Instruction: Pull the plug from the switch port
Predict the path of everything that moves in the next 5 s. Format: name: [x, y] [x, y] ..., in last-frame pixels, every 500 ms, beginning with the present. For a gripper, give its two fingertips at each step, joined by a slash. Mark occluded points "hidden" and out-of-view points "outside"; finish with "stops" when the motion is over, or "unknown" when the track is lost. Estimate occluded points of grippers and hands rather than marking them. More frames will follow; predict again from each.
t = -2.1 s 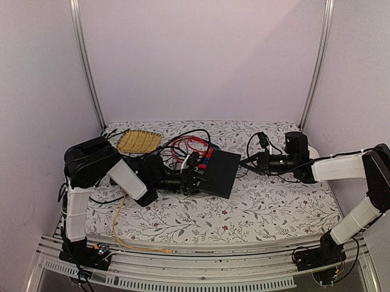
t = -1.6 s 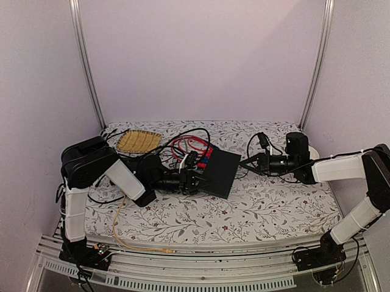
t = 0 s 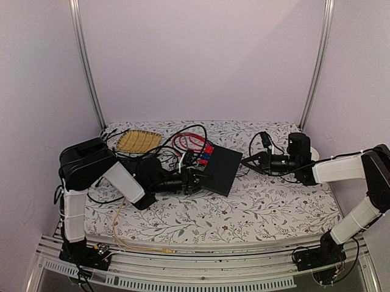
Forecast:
black network switch: [222, 171] [223, 170] [220, 165] [218, 160] [218, 148] [211, 138] [201, 134] [192, 126] [180, 114] [175, 118] [172, 118]
robot's left gripper: [212, 179]/[212, 177] [216, 179]/[216, 176] [216, 178]/[216, 175] [209, 170]/[210, 167] [212, 165]/[212, 162] [200, 138]/[200, 136] [194, 147]/[195, 145] [187, 139]/[187, 136] [175, 127]/[175, 123] [170, 129]/[170, 124] [168, 128]/[168, 124]
robot's right gripper: [244, 162]/[244, 163] [245, 160]/[246, 160] [246, 160]/[246, 160] [251, 160]/[251, 160] [245, 163]/[245, 163] [217, 167]/[218, 167] [196, 164]/[199, 165] [192, 176]/[201, 176] [182, 185]/[193, 180] [166, 179]/[179, 168] [164, 186]/[176, 173]

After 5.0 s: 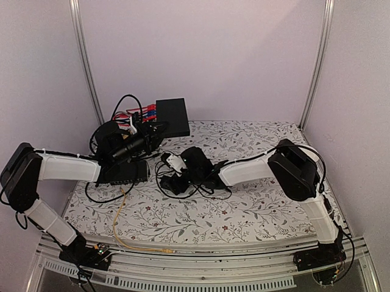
black network switch: [172, 118] [172, 118] [173, 119] [174, 121] [179, 127] [195, 144] [203, 154] [208, 159] [210, 163] [209, 164] [207, 164]
black power adapter with cord: [170, 184] [172, 183] [180, 178] [204, 166] [237, 157] [256, 153] [261, 150] [262, 143] [261, 139] [266, 148] [272, 158]
robot's left gripper: [168, 128]/[168, 124] [168, 129]/[168, 124] [168, 129]/[168, 125] [168, 131]/[169, 126] [174, 136]/[174, 132] [191, 155]/[191, 150] [198, 164]/[200, 160] [202, 167]/[203, 163] [205, 171]/[206, 167] [203, 170]/[204, 166] [200, 172]/[201, 168]
robot's right gripper: [164, 186]/[176, 173] [167, 188]/[174, 179] [174, 181]/[181, 175] [199, 165]/[208, 163] [233, 156]/[241, 157] [255, 153]/[263, 154] [257, 152]/[271, 155] [257, 150]/[274, 155] [250, 130]/[267, 136] [258, 150]/[274, 157] [262, 153]/[278, 160]

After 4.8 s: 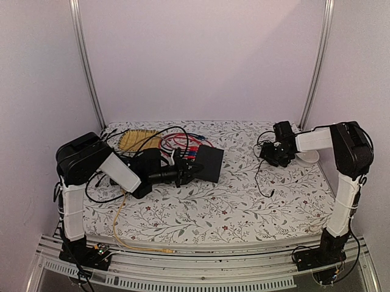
black network switch: [208, 164] [207, 164] [205, 165] [205, 165] [211, 158] [213, 160] [213, 159] [215, 154] [217, 148] [219, 146] [222, 150]
black power adapter with cord: [271, 156] [273, 159] [274, 162] stops
robot's left gripper: [201, 171]/[202, 167] [199, 172]/[200, 168] [199, 173]/[199, 169] [199, 173]/[200, 169] [205, 165]/[206, 161] [206, 167]/[207, 163] [206, 167]/[208, 163] [209, 161]/[210, 157] [211, 156]/[211, 151] [213, 154]/[212, 149] [215, 159]/[215, 154]
robot's right gripper: [261, 155]/[277, 161] [268, 155]/[285, 161] [267, 153]/[286, 158] [259, 124]/[278, 132] [240, 94]/[255, 111] [233, 95]/[246, 114] [236, 93]/[248, 113] [240, 127]/[252, 141] [234, 141]/[244, 153] [229, 138]/[237, 150] [224, 141]/[229, 152]

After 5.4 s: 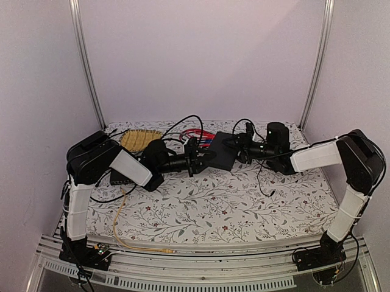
black network switch: [224, 151] [222, 153] [219, 158] [221, 158] [222, 149] [222, 146] [222, 145] [220, 147] [220, 149] [219, 151] [218, 153]
robot's left gripper: [216, 160]/[216, 155] [214, 163]/[214, 159] [211, 167]/[211, 154] [200, 168]/[205, 161] [177, 169]/[189, 166] [183, 162]/[187, 160] [191, 164]/[193, 158] [196, 158]/[196, 153] [196, 156]/[196, 151] [198, 154]/[197, 149] [200, 158]/[200, 152]
robot's right gripper: [223, 142]/[226, 151] [222, 148]/[222, 153] [221, 152]/[222, 156] [222, 152]/[223, 156] [223, 142]/[224, 146] [224, 137]/[224, 141] [223, 139]/[222, 143] [222, 140]/[221, 144] [221, 144]/[220, 147] [220, 145]/[219, 148] [219, 147]/[218, 150]

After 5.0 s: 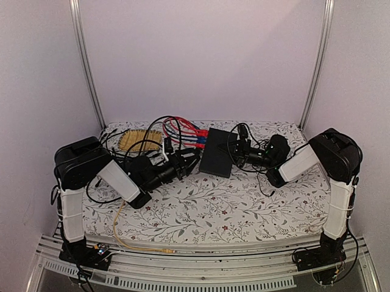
robot's left gripper: [200, 158]/[200, 152] [206, 162]/[206, 156] [208, 160]/[208, 157] [210, 159]/[210, 157] [211, 163]/[211, 160] [208, 161]/[208, 158] [204, 158]/[204, 155] [204, 158]/[204, 155] [204, 158]/[204, 155] [207, 156]/[206, 153] [210, 157]/[210, 154]
robot's right gripper: [219, 147]/[218, 150] [217, 146]/[217, 149] [217, 143]/[216, 147] [218, 143]/[218, 146] [222, 137]/[219, 146] [226, 143]/[227, 151] [240, 131]/[255, 133] [257, 116]/[272, 120] [237, 121]/[244, 125] [230, 128]/[232, 133] [228, 129]/[229, 134]

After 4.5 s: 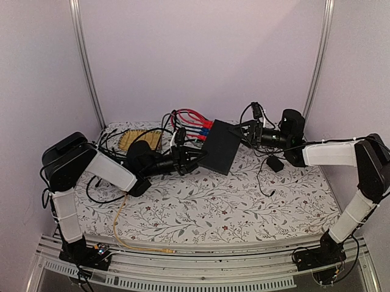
black network switch: [220, 147] [224, 150] [223, 150] [220, 151] [217, 152] [215, 154] [214, 154] stops
robot's left gripper: [208, 156]/[207, 153] [210, 157]/[210, 155] [209, 159]/[209, 156] [208, 157]/[207, 155] [202, 159]/[199, 154] [196, 154]/[194, 149] [197, 151]/[196, 147] [198, 152]/[198, 149] [198, 160]/[198, 156] stops
robot's right gripper: [230, 130]/[232, 135] [227, 130]/[228, 135] [223, 136]/[224, 139] [221, 133]/[221, 136] [216, 134]/[217, 138] [215, 137]/[216, 140] [214, 138]/[215, 141] [215, 137]/[215, 141] [215, 138]/[215, 141] stops

